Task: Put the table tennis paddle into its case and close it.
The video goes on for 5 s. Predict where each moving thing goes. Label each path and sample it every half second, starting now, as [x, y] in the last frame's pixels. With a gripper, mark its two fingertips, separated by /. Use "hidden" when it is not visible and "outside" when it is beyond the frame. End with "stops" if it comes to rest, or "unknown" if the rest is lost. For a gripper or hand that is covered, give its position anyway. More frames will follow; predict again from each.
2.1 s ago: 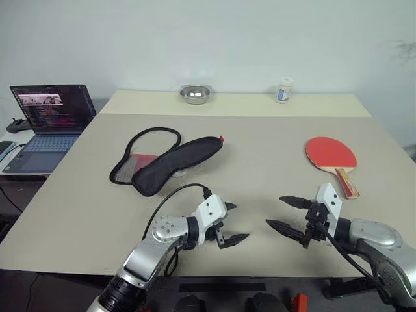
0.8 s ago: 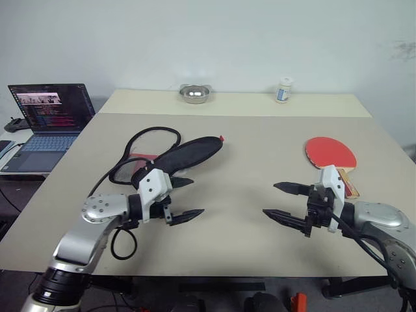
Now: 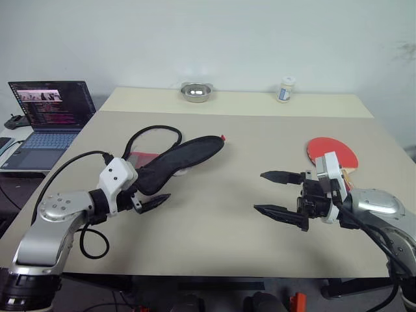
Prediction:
red and black paddle case: [165, 159] [164, 159] [166, 157] [200, 154] [223, 153] [224, 156] [224, 158] [222, 156] [218, 155] [213, 154] [211, 153]
left gripper: [158, 168]/[171, 194] [165, 170]/[178, 193] [167, 180]/[172, 187] [207, 182]/[210, 186] [234, 182]/[239, 189] [229, 180]/[237, 198] [215, 179]/[225, 206] [190, 179]/[198, 207] [183, 168]/[191, 194] [182, 160]/[190, 185] [180, 158]/[189, 184]
right gripper: [260, 175]/[254, 206] [258, 165]/[254, 204] [263, 159]/[258, 198] [270, 163]/[266, 200] [278, 168]/[274, 204] [284, 172]/[279, 207] [286, 173]/[279, 205] [273, 183]/[258, 196] [253, 184]/[237, 193] [237, 177]/[220, 184] [232, 169]/[219, 177]

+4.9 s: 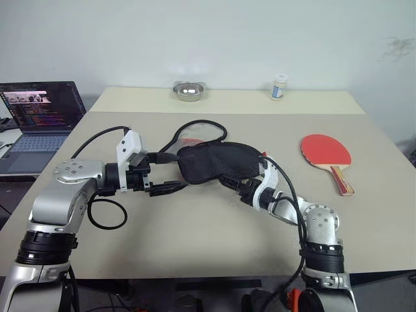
red and black paddle case: [211, 153] [211, 153] [211, 153] [223, 167] [236, 185] [233, 187] [234, 190] [234, 192] [234, 192] [234, 198] [249, 187]
left gripper: [180, 158]/[188, 184] [181, 158]/[190, 184] [183, 160]/[192, 185] [187, 162]/[196, 187] [191, 164]/[199, 190] [195, 165]/[202, 191] [198, 165]/[204, 191] [202, 165]/[207, 192] stops
right gripper: [233, 170]/[219, 178] [227, 168]/[219, 174] [234, 163]/[229, 166] [252, 170]/[249, 174] [275, 180]/[274, 183] [281, 174]/[275, 178] [293, 179]/[279, 183] [302, 177]/[281, 178] [289, 172]/[273, 182] [274, 177]/[269, 180] [290, 164]/[286, 166]

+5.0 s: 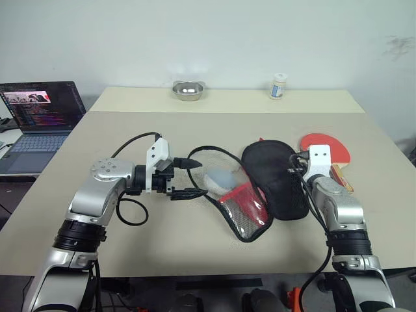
red table tennis paddle: [326, 158] [326, 158] [326, 158] [325, 158] [325, 157] [317, 157] [280, 160] [275, 171] [276, 175] stops
left gripper: [203, 165]/[209, 192] [204, 163]/[210, 190] [207, 161]/[213, 188] [210, 159]/[216, 187] [211, 160]/[216, 187] [211, 160]/[216, 188] [207, 162]/[213, 189] [207, 162]/[213, 190] [204, 165]/[210, 192] [198, 172]/[204, 198] [203, 187]/[205, 196]
right gripper: [290, 164]/[286, 166] [297, 165]/[292, 168] [319, 152]/[305, 167] [343, 149]/[327, 166] [337, 152]/[326, 169] [327, 156]/[319, 172] [294, 167]/[284, 180] [287, 176]/[278, 189] [285, 178]/[273, 191] [284, 174]/[263, 189] [297, 174]/[281, 198]

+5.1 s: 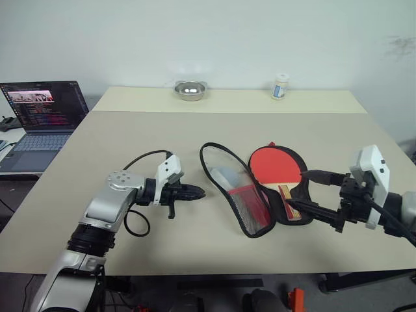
red and black paddle case: [257, 189] [282, 178] [287, 184] [283, 183] [284, 183] [268, 183] [237, 188] [236, 204] [242, 214] stops
red table tennis paddle: [277, 177] [281, 178] [283, 178] [280, 177] [280, 177] [265, 178] [234, 183] [232, 196] [239, 204] stops
blue plush zipper charm: [226, 180] [229, 181] [232, 182] [229, 181] [230, 181] [220, 182] [197, 185] [186, 191] [189, 193] stops
left gripper: [205, 191]/[206, 195] [286, 169]/[287, 172] [284, 172]/[285, 175] [246, 168]/[246, 172] [230, 172]/[230, 175] [219, 181]/[219, 184] [208, 196]/[208, 199] [207, 203]/[207, 206] [208, 201]/[208, 204] [210, 196]/[210, 200] [205, 183]/[206, 190]
right gripper: [300, 174]/[285, 200] [306, 172]/[293, 200] [318, 170]/[298, 190] [319, 177]/[300, 186] [308, 185]/[294, 189] [284, 188]/[279, 191] [251, 194]/[247, 197] [252, 209]/[248, 212] [259, 218]/[254, 221] [259, 220]/[254, 224] [250, 206]/[241, 216]

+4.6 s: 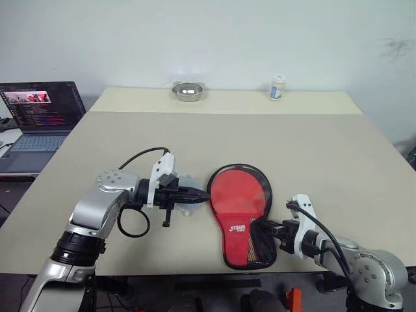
blue plush zipper charm: [189, 194] [189, 195] [189, 195] [190, 194] [192, 193] [191, 188] [187, 165] [205, 151] hidden hidden [292, 171]
left gripper: [211, 195]/[211, 198] [203, 180]/[205, 188] [196, 166]/[200, 177] [191, 171]/[198, 190] [190, 181]/[198, 205] [190, 188]/[195, 198] [186, 167]/[190, 173] [206, 150]/[209, 155] [245, 153]/[247, 158] [274, 156]/[273, 166] [281, 151]/[279, 174]
right gripper: [259, 220]/[254, 224] [247, 202]/[238, 214] [236, 184]/[222, 203] [238, 187]/[224, 206] [241, 188]/[226, 208] [240, 189]/[225, 208] [239, 189]/[223, 208] [240, 192]/[224, 211] stops

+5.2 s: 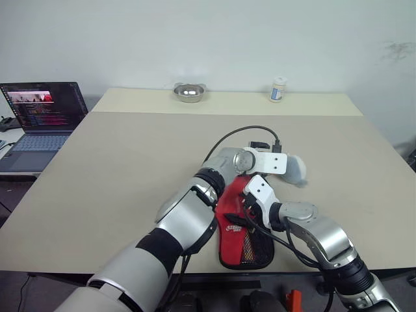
red and black paddle case: [242, 216] [243, 216] [243, 216] [244, 217] [246, 217] [247, 218] [250, 220] [254, 223] [258, 226] stops
red table tennis paddle: [240, 206] [240, 206] [241, 206] [241, 206] [243, 207] [244, 208] [248, 210] [252, 212] [255, 215] stops
blue plush zipper charm: [292, 170] [291, 165] [290, 160] [290, 158] [293, 161] [297, 164] [304, 193] [306, 240] [308, 287] [308, 295] [279, 298]
left gripper: [278, 148]/[276, 175] [267, 159]/[268, 185] [256, 171]/[259, 196] [250, 178]/[255, 203] [252, 179]/[257, 204] [255, 180]/[259, 206] [258, 183]/[264, 208] [264, 187]/[270, 213] [270, 192]/[276, 217] stops
right gripper: [239, 194]/[224, 214] [263, 183]/[245, 201] [287, 173]/[267, 187] [305, 157]/[284, 168] [305, 156]/[289, 165] [305, 156]/[295, 163] [310, 186]/[303, 191] [312, 238]/[305, 244] [315, 290]/[307, 297] [315, 298]/[307, 307] [306, 283]/[301, 311]

